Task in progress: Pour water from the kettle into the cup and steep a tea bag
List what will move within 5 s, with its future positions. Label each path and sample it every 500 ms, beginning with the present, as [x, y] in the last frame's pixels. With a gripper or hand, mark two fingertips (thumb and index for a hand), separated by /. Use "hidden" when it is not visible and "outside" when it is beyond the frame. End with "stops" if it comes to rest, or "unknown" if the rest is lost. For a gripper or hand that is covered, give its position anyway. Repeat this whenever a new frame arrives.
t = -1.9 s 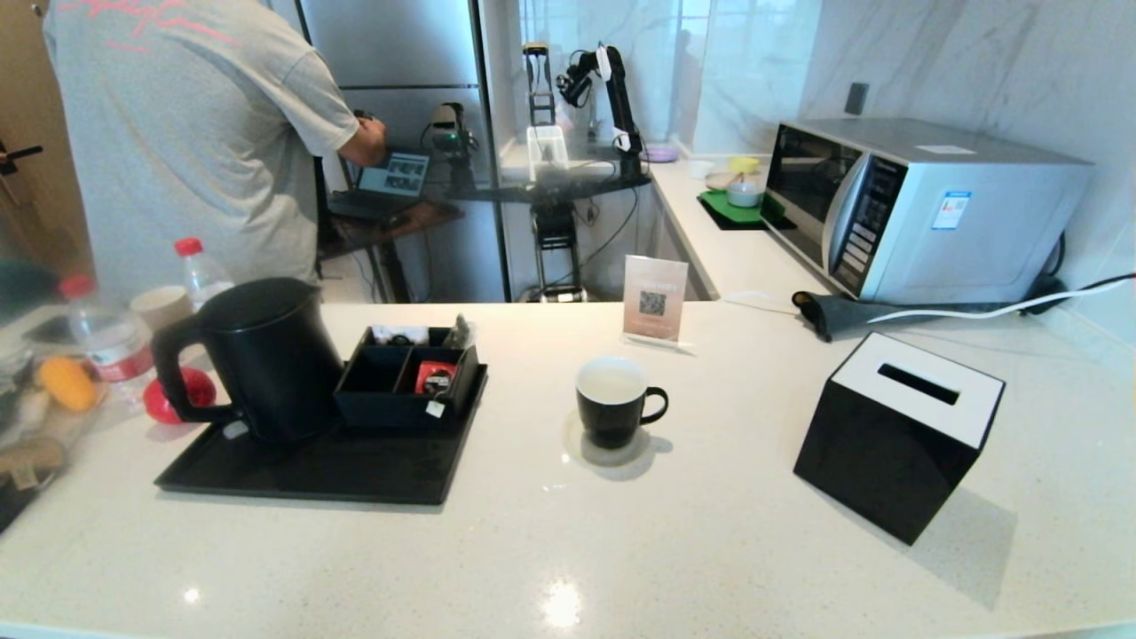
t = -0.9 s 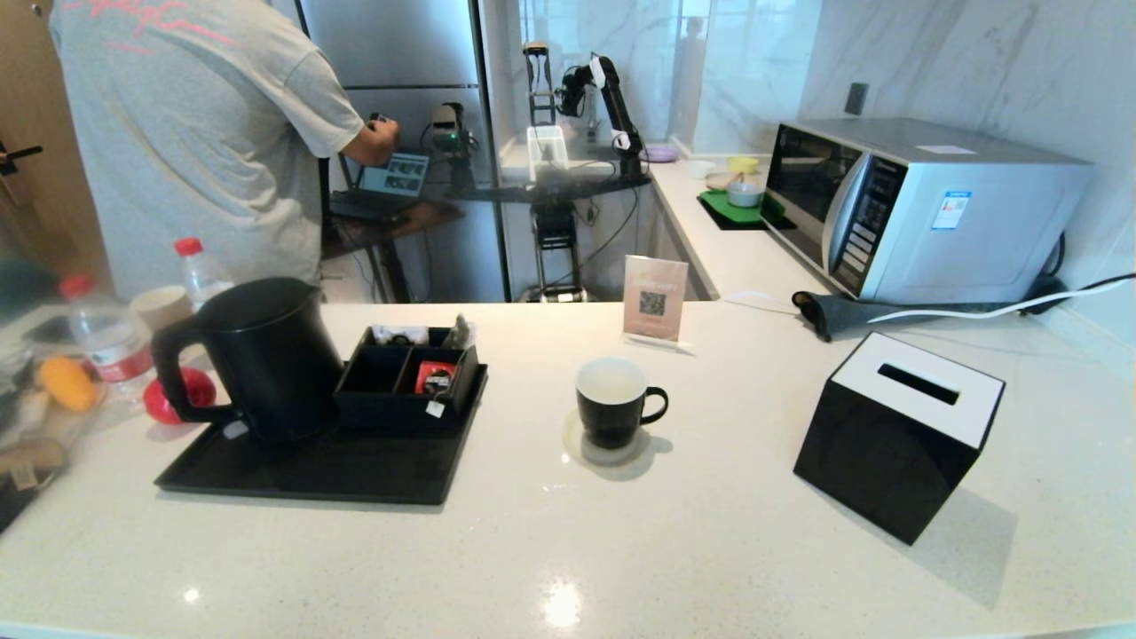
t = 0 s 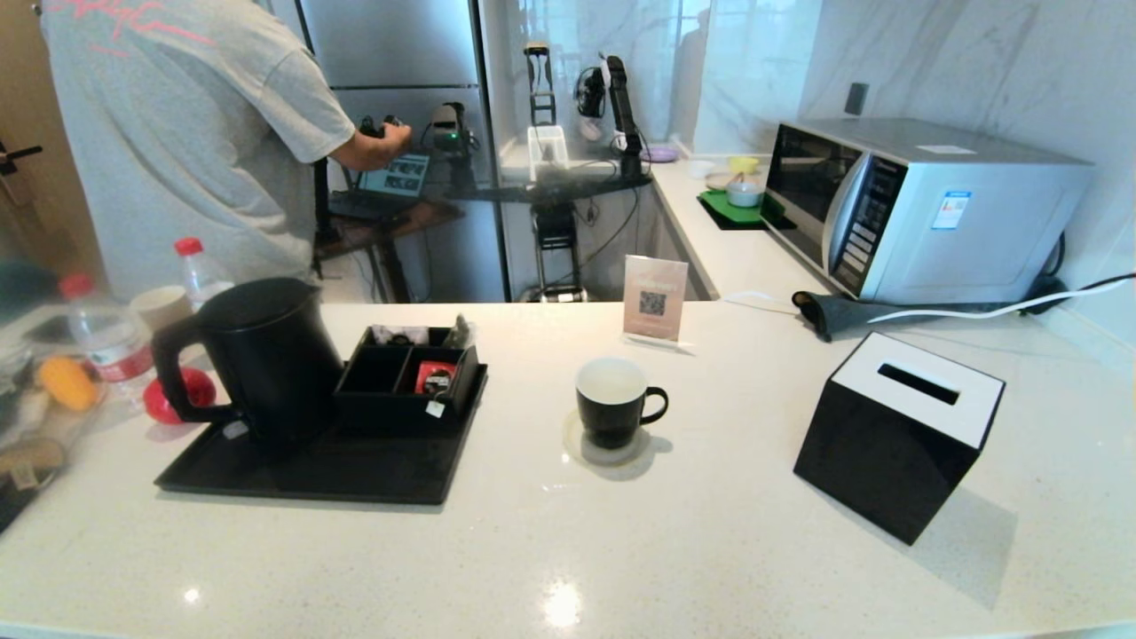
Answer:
person's right hand: [392, 124]/[408, 130] [394, 124]/[415, 133] [392, 124]/[412, 137] [389, 123]/[409, 142] [389, 123]/[407, 146] [402, 129]/[411, 150] [415, 137]/[417, 157] stops
robot's left gripper: outside outside outside outside outside/[31, 407] [33, 449]/[129, 425] [82, 417]/[181, 396] [104, 393]/[202, 374] [117, 375]/[213, 359] [111, 363]/[209, 351] [96, 353]/[198, 340]

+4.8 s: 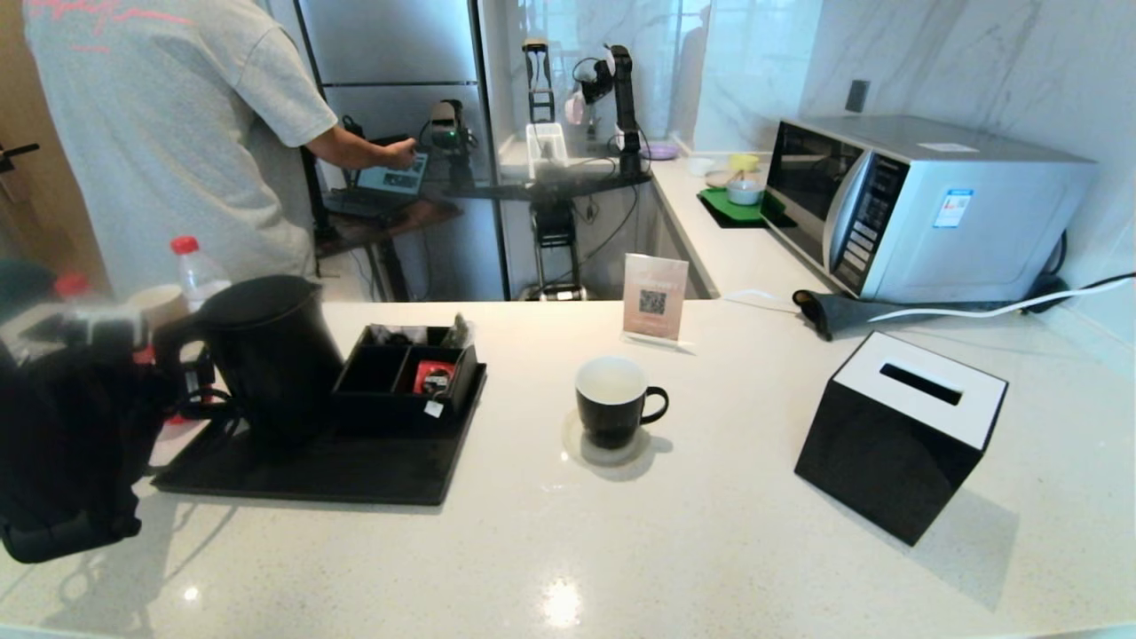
black electric kettle: [264, 360] [263, 358] [263, 357] [260, 357] [255, 356] [257, 355] [251, 342] [240, 328] [240, 322] [270, 311] [335, 309]
person's right hand: [412, 140]/[414, 158] [417, 142]/[419, 159] [422, 144]/[423, 160] [424, 144]/[426, 159] [413, 137]/[419, 154] [370, 120]/[394, 139] [372, 120]/[390, 139] [387, 127]/[391, 149] [385, 119]/[386, 137] [365, 70]/[383, 92] [367, 84]/[385, 104]
robot's left gripper: [104, 358]/[204, 346] [95, 346]/[197, 334] [100, 347]/[200, 335] [123, 342]/[186, 334] [149, 338]/[171, 336] [160, 336]/[181, 334] [142, 316]/[165, 312] [111, 304]/[136, 299] [79, 291]/[106, 285] [132, 270]/[158, 265] [207, 251]/[232, 248]

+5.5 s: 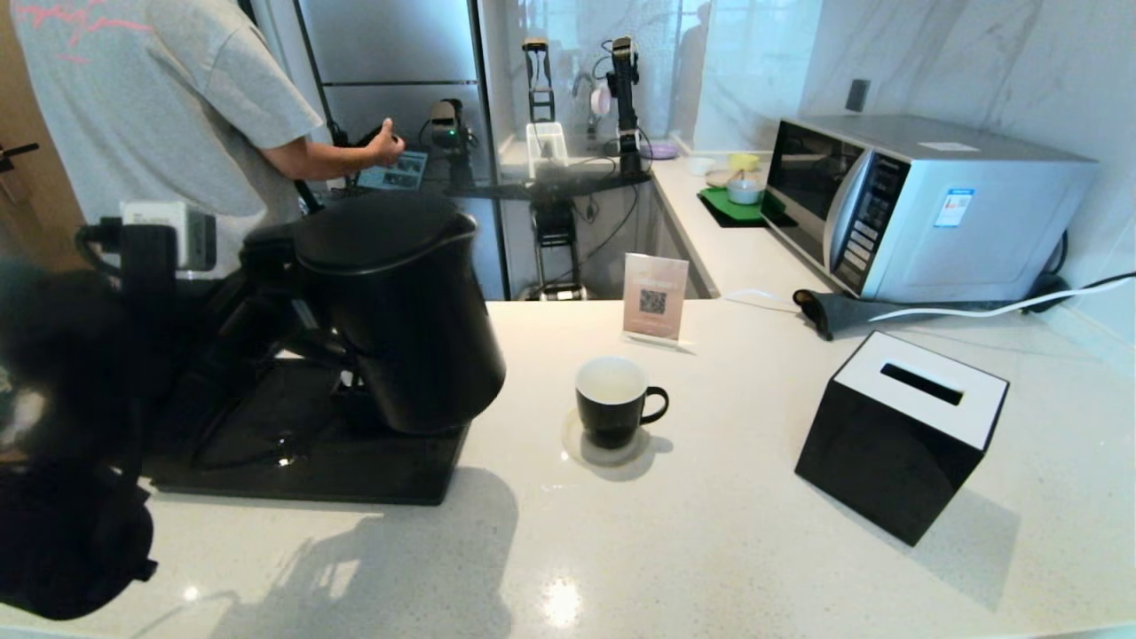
black electric kettle: [399, 311] [444, 336] [447, 360] [474, 357] [481, 372] [487, 387] [490, 383] [494, 379] stops
person's right hand: [389, 119]/[401, 142] [387, 119]/[401, 144] [385, 119]/[400, 142] [370, 96]/[389, 117] [365, 102]/[386, 115] [361, 110]/[384, 116] [374, 115]/[392, 124] [387, 119]/[400, 133] [399, 123]/[408, 140] [410, 124]/[417, 142] [413, 124]/[420, 142]
robot's left gripper: [277, 243]/[302, 241] [329, 262]/[352, 262] [342, 287]/[366, 288] [371, 281]/[394, 283] [386, 297]/[409, 302] [383, 301]/[406, 307] [388, 296]/[410, 302] [402, 288]/[423, 295] [411, 288]/[431, 297] [419, 287]/[438, 296] [426, 290]/[445, 300]

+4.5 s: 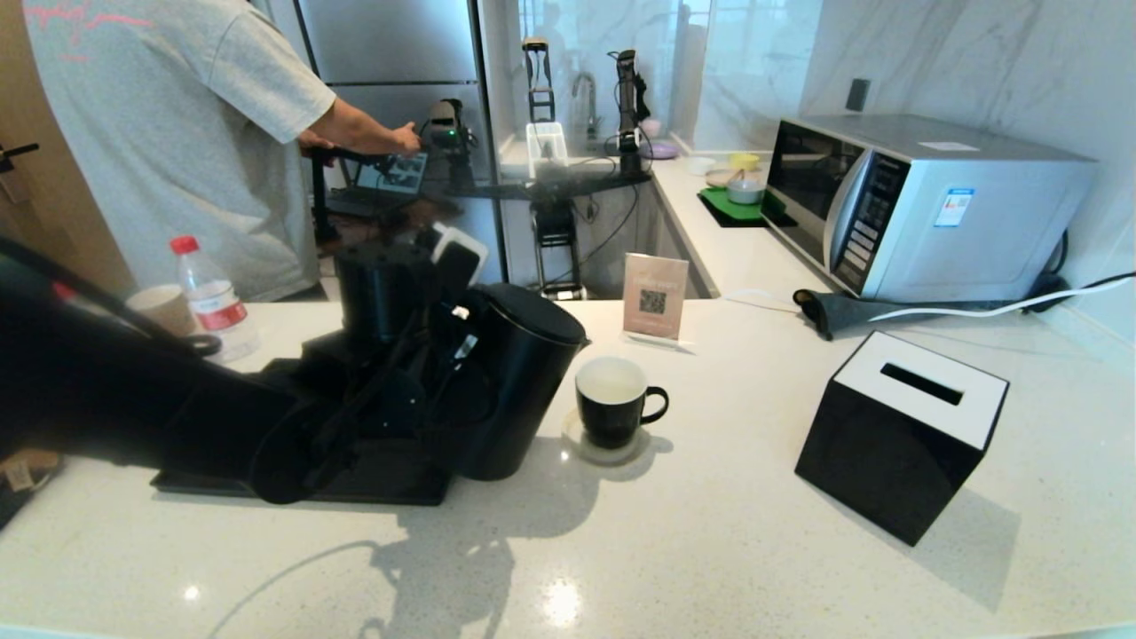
person's right hand: [410, 124]/[417, 142] [413, 124]/[419, 142] [416, 124]/[422, 142] [409, 120]/[414, 137] [395, 113]/[399, 129] [381, 105]/[385, 122] [374, 113]/[380, 128] [371, 128]/[381, 141] [373, 136]/[386, 148] [390, 127]/[400, 136] [398, 121]/[409, 129]
robot's left gripper: [418, 287]/[438, 296] [425, 290]/[445, 300] [428, 290]/[447, 300] [431, 285]/[449, 295] [432, 279]/[450, 290] [433, 278]/[451, 290] stops

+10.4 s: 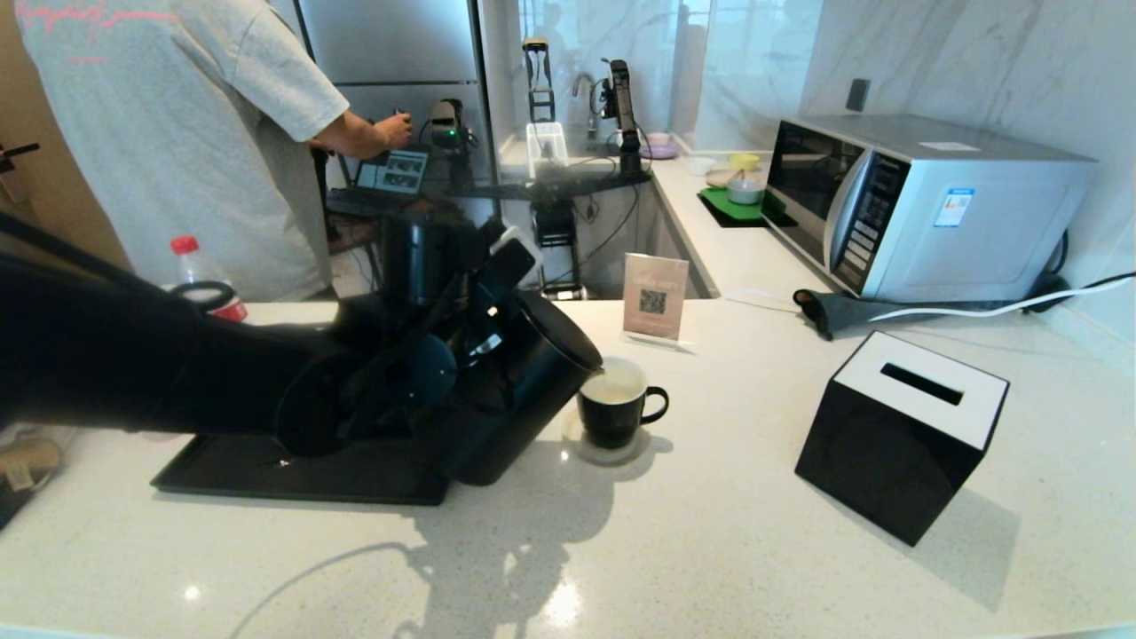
black electric kettle: [504, 382] [504, 385] [504, 384] [508, 377] [504, 364] [455, 353] [406, 342] [318, 314] [202, 275] [188, 288] [173, 302]
person's right hand: [401, 114]/[410, 121] [383, 117]/[393, 124] [348, 111]/[359, 122] [323, 118]/[335, 133] [312, 131]/[324, 150] [290, 125]/[301, 145] [268, 118]/[279, 140] [284, 135]/[294, 156] [325, 167]/[335, 185] outside outside
robot's left gripper: [451, 275]/[467, 290] [452, 278]/[467, 293] [451, 279]/[467, 294] [450, 273]/[466, 287] [443, 260]/[461, 273] [415, 257]/[436, 268] [333, 242]/[360, 250] [158, 217]/[196, 221] [1, 216]/[44, 213] outside outside

